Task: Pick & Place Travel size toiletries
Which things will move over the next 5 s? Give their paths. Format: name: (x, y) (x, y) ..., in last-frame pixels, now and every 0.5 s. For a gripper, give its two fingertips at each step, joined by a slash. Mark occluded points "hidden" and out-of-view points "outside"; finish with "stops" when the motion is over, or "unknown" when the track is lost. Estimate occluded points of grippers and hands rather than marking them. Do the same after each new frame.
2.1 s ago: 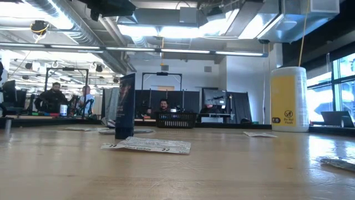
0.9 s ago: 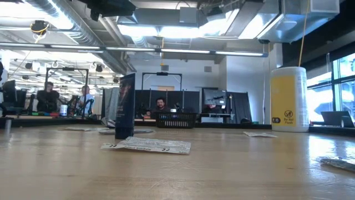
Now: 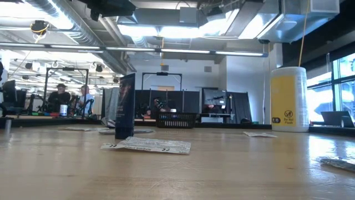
robot's right gripper: outside outside outside (303, 8)/(304, 14) (283, 19)/(287, 27) (269, 40)/(273, 46) (261, 48)/(264, 58) (236, 45)/(239, 54) (238, 52)/(239, 56) (235, 81)/(240, 82) (225, 82)/(231, 84)

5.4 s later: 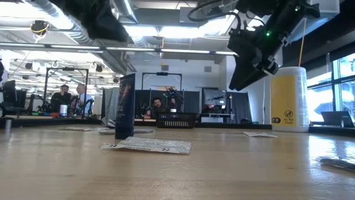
robot's left gripper: (126, 42)/(128, 37) (104, 69)/(108, 65) (84, 94)/(93, 93) (68, 106)/(78, 106) (62, 105)/(77, 106) (58, 127)/(74, 126) (58, 130)/(73, 130) (58, 132)/(69, 133) (64, 132)/(65, 132) (65, 131)/(65, 131) (67, 129)/(67, 129)

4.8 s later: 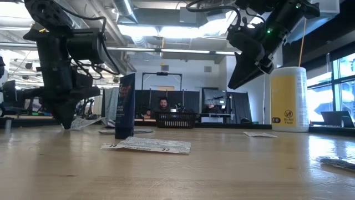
small white sachet: (81, 124) (86, 119) (119, 83) (145, 58) (156, 50) (172, 64) (175, 86) (173, 104) (174, 113) (174, 118) hidden
robot's left gripper: (67, 129)/(67, 129) (72, 124)/(73, 124) (121, 93)/(121, 93) (149, 57)/(149, 57) (156, 54)/(156, 54) (169, 72)/(169, 72) (169, 89)/(169, 89) (165, 108)/(165, 108) (168, 110)/(169, 111) (171, 104)/(172, 107) (170, 100)/(171, 103)
robot's right gripper: (230, 88)/(232, 89) (229, 88)/(232, 89) (229, 87)/(233, 89) (228, 87)/(233, 89) (225, 85)/(230, 87) stops

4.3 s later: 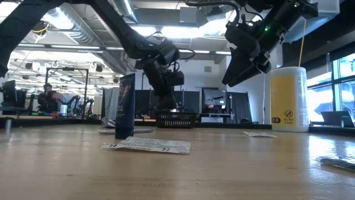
robot's left gripper: (172, 105)/(173, 108) (170, 104)/(171, 107) (169, 91)/(170, 93) (155, 66)/(157, 66) (141, 37)/(142, 35) (124, 33)/(124, 30) (107, 47)/(107, 44) (105, 78)/(108, 76) (110, 102)/(117, 95) (106, 123)/(114, 118) (106, 132)/(115, 128)
robot's right gripper: (224, 84)/(229, 86) (223, 84)/(230, 86) (223, 84)/(230, 86) (223, 83)/(229, 86) (222, 82)/(227, 85) (222, 82)/(227, 85) (220, 81)/(226, 84) (217, 78)/(223, 82) stops

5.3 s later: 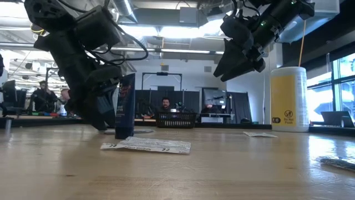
comb in clear wrapper: (126, 132) (126, 132) (126, 132) (126, 131) (126, 131) (126, 130) (125, 127) (124, 125) (124, 125) (126, 125) (129, 124)
robot's left gripper: (103, 133)/(113, 129) (99, 139)/(108, 136) (95, 140)/(102, 139) (94, 140)/(99, 140) (95, 139)/(98, 139) (97, 132)/(97, 132) (102, 121)/(102, 121) (101, 118)/(101, 118) (99, 118)/(99, 118) (107, 113)/(107, 113) (105, 116)/(105, 116)
robot's right gripper: (215, 76)/(222, 81) (215, 76)/(221, 80) (215, 76)/(221, 80) (215, 76)/(221, 80) (215, 76)/(221, 80) (215, 76)/(221, 80) (215, 76)/(221, 80) (215, 74)/(220, 80) (211, 71)/(216, 77) (201, 73)/(205, 80) (181, 97)/(182, 98)

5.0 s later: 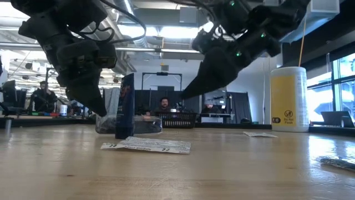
comb in clear wrapper: (129, 124) (129, 125) (129, 125) (129, 125) (133, 126) (132, 113) (131, 110) (131, 107) (126, 108) (111, 89) (99, 59)
robot's left gripper: (105, 116)/(105, 116) (104, 116)/(104, 116) (104, 116)/(104, 116) (105, 116)/(105, 116) (103, 118)/(102, 114) (98, 121)/(93, 118) (113, 111)/(108, 107) (112, 109)/(112, 109) (111, 110)/(111, 110) (92, 85)/(92, 85) (68, 50)/(68, 50)
robot's right gripper: (181, 97)/(182, 98) (168, 118)/(168, 118) (158, 124)/(158, 124) (159, 125)/(159, 125) (163, 127)/(163, 127) (164, 112)/(164, 112) (161, 108)/(161, 108) (161, 107)/(161, 107) (171, 103)/(169, 105) (196, 102)/(196, 104) (201, 107)/(203, 108)

